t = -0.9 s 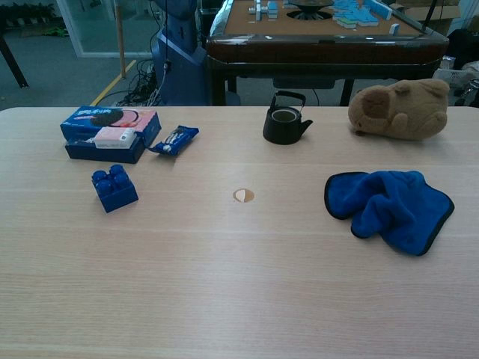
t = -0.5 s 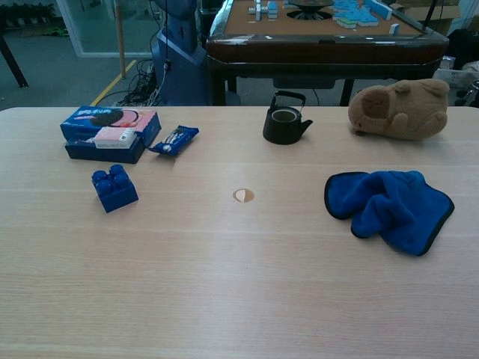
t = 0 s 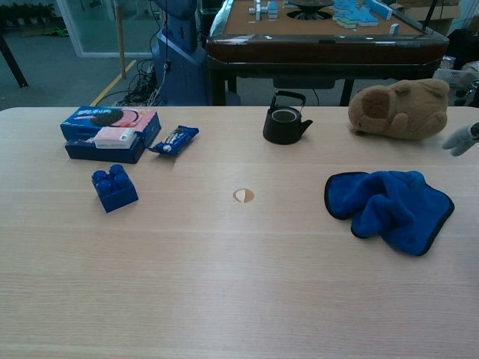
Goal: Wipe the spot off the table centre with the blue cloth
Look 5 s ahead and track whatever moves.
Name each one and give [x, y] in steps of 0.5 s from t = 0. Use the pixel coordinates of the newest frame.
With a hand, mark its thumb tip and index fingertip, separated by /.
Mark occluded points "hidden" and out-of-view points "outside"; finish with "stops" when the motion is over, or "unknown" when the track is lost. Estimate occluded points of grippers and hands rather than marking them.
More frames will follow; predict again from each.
blue cloth: [390, 209] [390, 209] [381, 197] [336, 164] [256, 147] [237, 183] [254, 188] [272, 185] [235, 212] [242, 213] [298, 169]
five-fingered robot hand: [478, 210]/[443, 147] [428, 224]/[391, 160] [384, 196]/[367, 159] [326, 151]/[322, 126] [250, 131]/[248, 106] [228, 172]/[224, 150] [246, 181]/[241, 161] [260, 181]/[256, 161] [223, 207]/[217, 185] [234, 207]/[226, 185] [293, 159]/[286, 137]

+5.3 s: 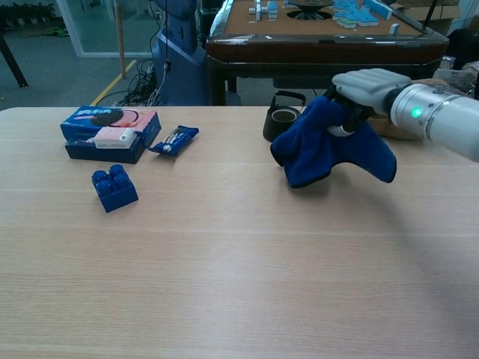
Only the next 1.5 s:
blue cloth: [331, 143] [372, 156] [367, 180] [367, 180]
five-fingered robot hand: [328, 129]/[323, 108] [374, 138]/[365, 108] [402, 149]/[377, 86] [476, 158]/[449, 81]

